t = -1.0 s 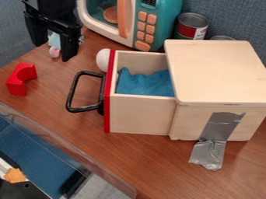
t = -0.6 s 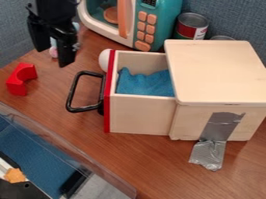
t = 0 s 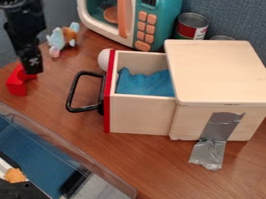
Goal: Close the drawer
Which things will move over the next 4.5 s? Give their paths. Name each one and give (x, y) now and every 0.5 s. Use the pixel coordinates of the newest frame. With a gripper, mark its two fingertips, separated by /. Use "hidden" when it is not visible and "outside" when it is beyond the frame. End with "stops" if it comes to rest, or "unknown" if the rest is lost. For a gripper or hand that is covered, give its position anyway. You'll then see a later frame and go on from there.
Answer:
wooden drawer with red front: (136, 93) (136, 93) (136, 93) (136, 93) (145, 95) (163, 96) (179, 95) (192, 95) (194, 95) (194, 95)
black robot gripper: (34, 73)/(27, 58) (39, 84)/(37, 66) (43, 98)/(44, 77) (53, 106)/(55, 84) (67, 116)/(70, 93) (86, 120)/(89, 97) (104, 120)/(107, 96) (119, 118)/(121, 95) (115, 114)/(117, 92) (85, 96)/(73, 74)

